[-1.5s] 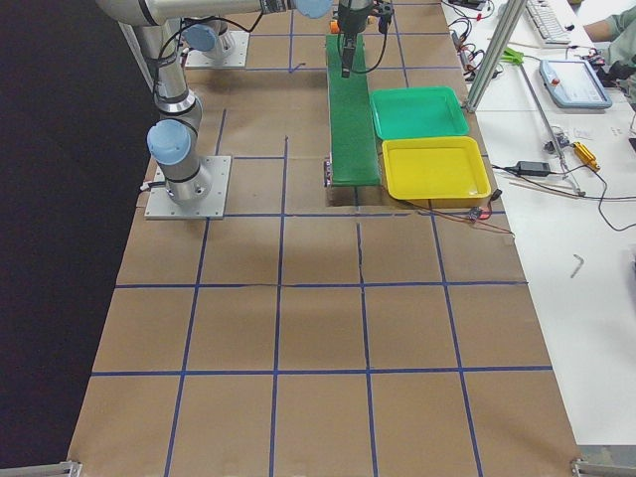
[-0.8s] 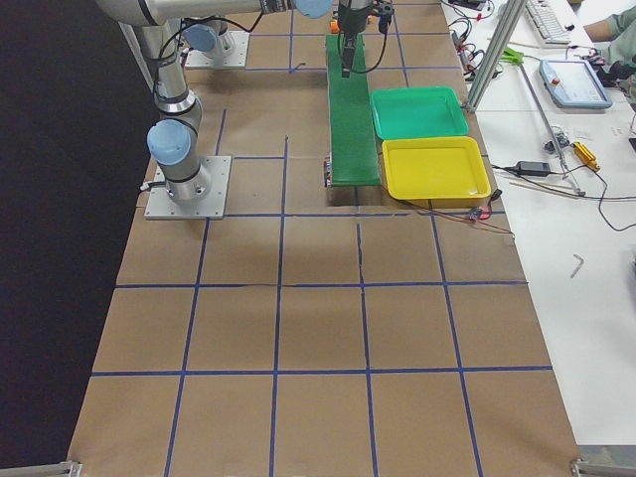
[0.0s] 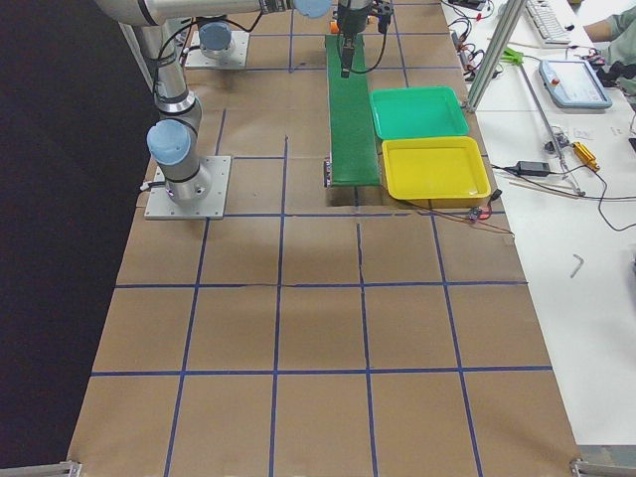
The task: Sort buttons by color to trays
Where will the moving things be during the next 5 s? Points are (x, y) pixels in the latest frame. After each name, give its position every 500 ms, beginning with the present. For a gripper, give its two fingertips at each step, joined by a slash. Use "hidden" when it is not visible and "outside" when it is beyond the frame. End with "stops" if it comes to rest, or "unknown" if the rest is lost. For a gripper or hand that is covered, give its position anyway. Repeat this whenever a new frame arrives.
robot's left gripper: outside outside/(342, 6) (340, 17)/(341, 27) (338, 25)/(338, 35) (335, 31)/(336, 37) (339, 23)/(339, 29) (345, 17)/(339, 21) (349, 25)/(339, 27) (351, 37)/(340, 37) (351, 41)/(334, 40) (355, 25)/(336, 27)
robot's right gripper: (348, 58)/(345, 77) (347, 58)/(345, 78) (347, 58)/(345, 78) (347, 58)/(345, 78) (347, 58)/(345, 78) (347, 58)/(345, 77) (343, 56)/(347, 76) (326, 55)/(347, 69) (329, 71)/(357, 73) (332, 79)/(360, 77) (325, 76)/(352, 75)

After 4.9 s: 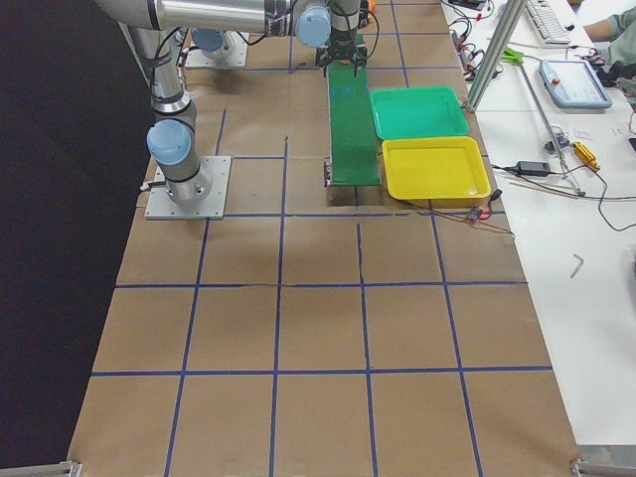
orange cylinder: hidden hidden (345, 71) (346, 76) (347, 84) (348, 92) (349, 101) (350, 111) (350, 121) (351, 130) (352, 140)
robot's left gripper: (355, 30)/(335, 31) (352, 15)/(333, 16) (345, 14)/(326, 11) (342, 18)/(324, 14) (342, 24)/(325, 20) (339, 24)/(330, 22) (344, 16)/(335, 15) (350, 26)/(341, 25) (350, 41)/(340, 41) (356, 33)/(336, 33) (359, 16)/(341, 17)

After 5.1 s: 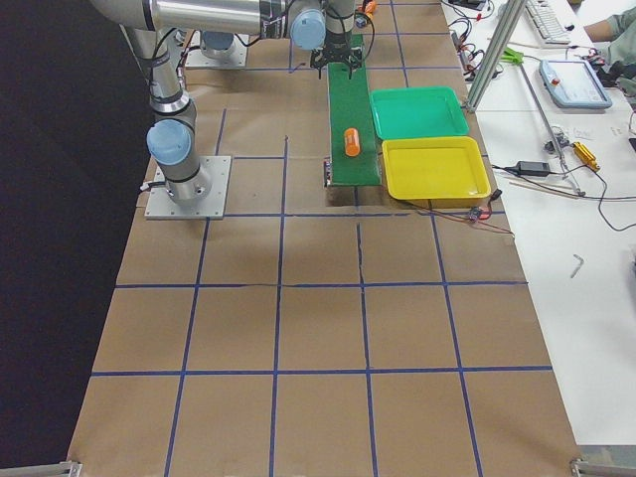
orange cylinder: (352, 141) (353, 154) (354, 167) (355, 179) (357, 211) (358, 224) stops
orange cylinder: (368, 7) (368, 7) (369, 7) (370, 7) (371, 6) (370, 4) (368, 2) hidden hidden hidden (345, 49)
green push button: hidden hidden hidden (348, 85) (349, 94) (349, 103) (351, 109) (357, 106) (368, 107) (381, 112) (393, 115)
robot's left gripper: (360, 14)/(342, 15) (367, 3)/outside (364, 4)/outside (373, 7)/(356, 2) (373, 15)/(358, 11) (370, 14)/(360, 12) (370, 6)/(361, 4) (365, 15)/(354, 14) (353, 37)/(342, 36) (350, 44)/(335, 42) (359, 26)/(340, 27)
robot's right gripper: (321, 78)/(348, 78) (322, 77)/(349, 78) (332, 76)/(359, 77) (337, 77)/(362, 78) (340, 85)/(363, 86) (338, 101)/(361, 103) (344, 113)/(357, 114) (346, 117)/(357, 118) (371, 101)/(383, 100) (392, 104)/(403, 103) (386, 103)/(406, 100)

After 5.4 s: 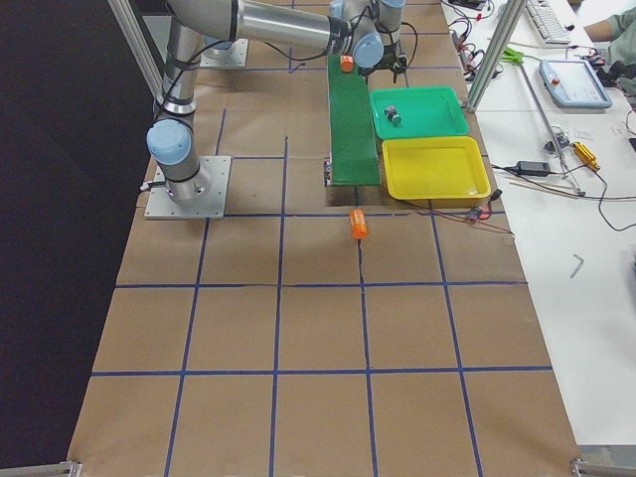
orange cylinder: (346, 61) (346, 68) (347, 76) (348, 83) (349, 93) (349, 102) (350, 112) (352, 121) (353, 132) (353, 142) (354, 153)
yellow push button: hidden hidden hidden hidden hidden hidden hidden (343, 54) (343, 61) (344, 69) (344, 77)
robot's left gripper: (362, 11)/(346, 15) (355, 4)/(342, 10) (344, 4)/(333, 10) (342, 11)/(333, 16) (339, 13)/(335, 15) (345, 9)/(339, 11) (351, 34)/(342, 34) (346, 47)/(332, 47) (354, 22)/(335, 24) (360, 1)/(344, 6) (365, 2)/(350, 7)
robot's right gripper: (367, 84)/(392, 83) (346, 67)/(373, 68) (335, 64)/(362, 67) (328, 61)/(356, 63) (328, 62)/(356, 63) (328, 62)/(356, 64) (328, 63)/(355, 65) (328, 63)/(355, 65) (328, 63)/(355, 65) (335, 70)/(361, 71) (340, 79)/(366, 80)

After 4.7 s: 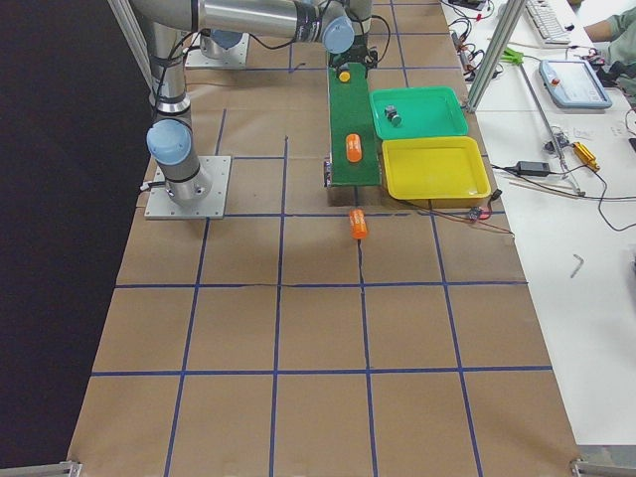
orange cylinder: (354, 147) (355, 158) (355, 170) (356, 194) (356, 206) stops
yellow push button: (344, 73) (344, 81) (345, 89) (345, 98) (353, 103) (364, 107) (375, 114) (386, 131) (398, 148) (407, 162) (407, 162)
robot's left gripper: outside/(349, 3) (363, 9)/(348, 12) (361, 15)/(346, 18) (357, 15)/(351, 17) (359, 12)/(352, 12) (353, 37)/(346, 36) (345, 47)/(337, 46) (361, 25)/(341, 23) (363, 12)/(344, 8) (367, 18)/(351, 13) (369, 25)/(353, 21)
robot's right gripper: (338, 77)/(364, 77) (342, 79)/(366, 79) (339, 85)/(363, 85) (337, 95)/(359, 97) (341, 108)/(352, 109) (346, 113)/(358, 113) (373, 115)/(385, 114) (402, 148)/(415, 147) (400, 150)/(422, 149) (377, 113)/(404, 113) (352, 77)/(379, 78)

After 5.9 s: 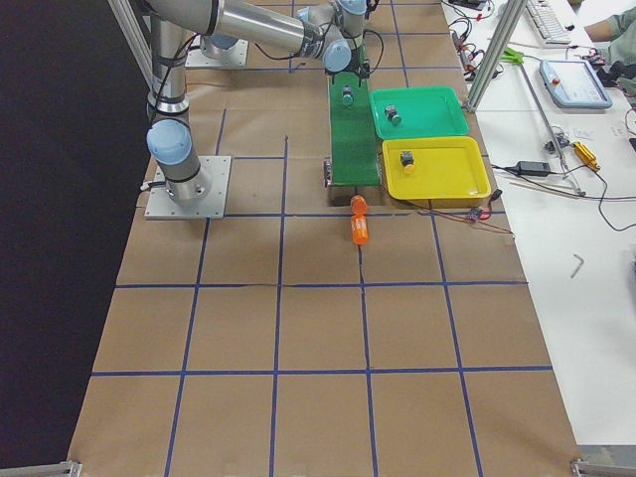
green push button: (347, 95) (348, 105) (351, 111) (355, 116) (370, 116) (390, 115) (404, 116) stops
yellow push button: hidden hidden hidden hidden hidden hidden hidden (346, 78) (346, 83) (347, 91) (348, 100)
robot's left gripper: (365, 21)/(356, 20) (358, 20)/(348, 20) (350, 38)/(340, 38) (347, 48)/(337, 48) (352, 36)/(334, 40) (341, 8)/(331, 17) outside outside stops
robot's right gripper: (334, 83)/(358, 85) (331, 97)/(354, 97) (332, 114)/(354, 114) (344, 123)/(353, 123) (373, 109)/(382, 108) (404, 103)/(413, 101) (399, 98)/(416, 95) (373, 79)/(399, 78) (346, 67)/(372, 71) (338, 74)/(363, 78) (334, 95)/(357, 96)

